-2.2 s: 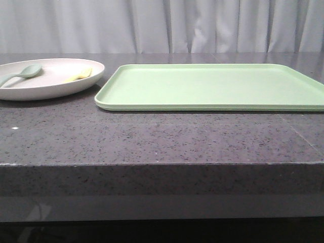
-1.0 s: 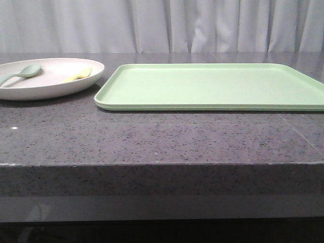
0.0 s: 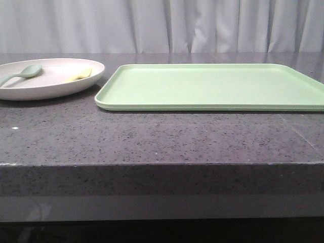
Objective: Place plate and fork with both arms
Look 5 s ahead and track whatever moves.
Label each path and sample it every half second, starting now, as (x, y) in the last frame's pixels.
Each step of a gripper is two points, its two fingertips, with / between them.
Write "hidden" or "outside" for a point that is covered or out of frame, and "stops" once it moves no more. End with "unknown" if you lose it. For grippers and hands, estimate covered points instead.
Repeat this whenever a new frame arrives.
pale pink plate: (46, 79) (46, 79) (46, 79) (46, 79) (46, 79) (46, 79) (46, 79) (47, 74) (51, 53) (56, 31) (115, 37)
yellow fork: (78, 76) (78, 76) (78, 76) (78, 76) (78, 76) (78, 76) (78, 76) (79, 71) (86, 49) (93, 27) (148, 35)
grey-green spoon: (20, 74) (20, 74) (20, 74) (20, 74) (20, 74) (20, 74) (20, 74) (21, 70) (27, 49) (32, 28) (89, 33)
robot's left gripper: outside outside outside outside outside outside outside outside outside outside (57, 26)/(58, 25)

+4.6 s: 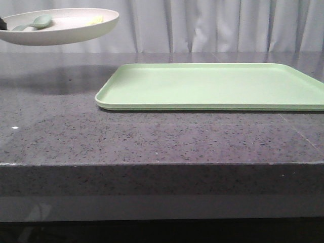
pale pink plate: (57, 27) (129, 40) (189, 61) (207, 71) (207, 76) (202, 76) stops
yellow fork: (95, 22) (161, 38) (214, 62) (231, 72) (230, 76) (226, 76) stops
grey-green spoon: (33, 24) (103, 35) (158, 55) (173, 67) (172, 71) (169, 71) stops
robot's left gripper: outside (75, 27)/(77, 26) (131, 62)/(132, 61) (153, 82)/(154, 81) (146, 87)/(159, 81) (99, 9)/(115, 10) outside outside outside stops

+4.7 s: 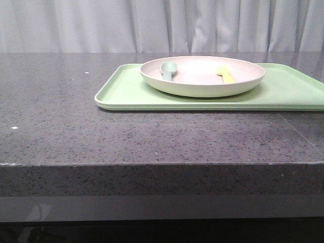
yellow fork: (226, 76) (226, 76) (226, 76) (226, 76) (226, 76) (226, 76) (228, 72) (237, 68) (275, 71) (295, 78) (293, 85)
robot's right gripper: outside outside (225, 31)/(246, 31) (231, 51)/(253, 53) (223, 70)/(242, 72) (221, 75)/(239, 78) (225, 76)/(233, 77) (231, 53)/(239, 54) (289, 48)/(298, 50) (293, 79)/(302, 80) (288, 79)/(306, 82)

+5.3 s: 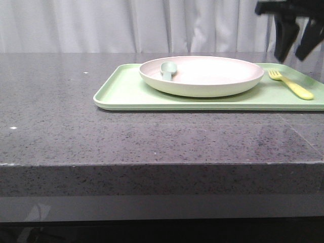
robot's right gripper: (289, 63)/(308, 65) (311, 12)/outside outside outside stops

